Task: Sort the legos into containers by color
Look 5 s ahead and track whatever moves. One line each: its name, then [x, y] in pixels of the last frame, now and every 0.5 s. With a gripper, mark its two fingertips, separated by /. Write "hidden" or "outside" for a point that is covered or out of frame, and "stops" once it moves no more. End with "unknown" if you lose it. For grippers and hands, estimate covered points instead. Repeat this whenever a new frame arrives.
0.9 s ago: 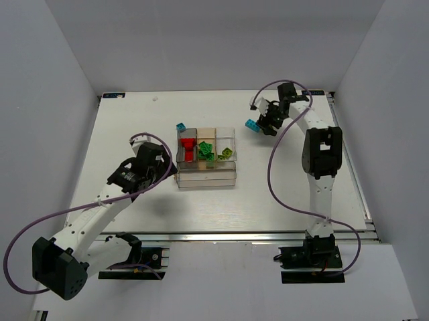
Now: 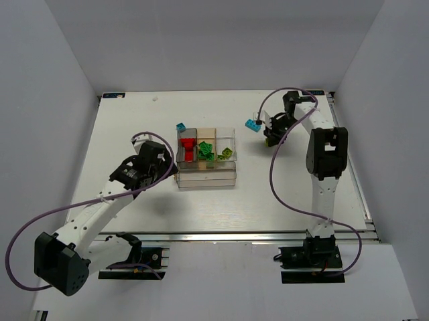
lime green lego brick: [269, 141] [254, 141] [239, 141] [225, 141] stops
small square blue lego brick: [181, 127] [181, 127] [181, 127] [181, 127] [181, 127] [186, 136] [194, 149] [200, 161] [193, 172] [190, 176] [190, 176]
robot's left gripper: [158, 175]/[174, 167] [159, 170]/[176, 162] [154, 140]/[170, 130] [171, 129]/[181, 124] [180, 130]/[185, 127] [165, 129]/[171, 126] [184, 137]/[189, 136] [197, 164]/[203, 163] [192, 161]/[201, 161] [181, 156]/[191, 154] [164, 163]/[178, 158]
robot's right gripper: [268, 145]/[268, 140] [221, 136]/[224, 132] [221, 140]/[230, 133] [229, 129]/[234, 125] [237, 136]/[244, 131] [251, 133]/[253, 132] [262, 124]/[264, 123] [257, 119]/[266, 116] [255, 123]/[269, 116] [252, 131]/[262, 121] [255, 133]/[259, 129]

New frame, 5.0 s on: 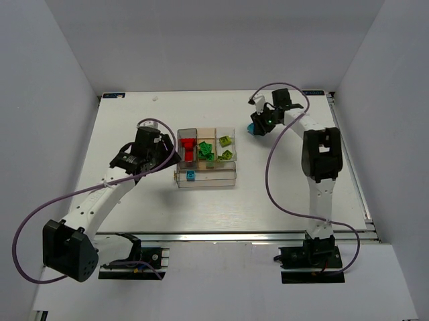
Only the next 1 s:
long blue lego brick: [254, 129] [233, 150] [217, 170]
robot's left gripper: [166, 163]/[179, 158] [157, 169]/[172, 161] [153, 174]/[168, 166]
robot's right gripper: [255, 133]/[259, 129] [229, 155]/[229, 148] [218, 174]/[218, 162]

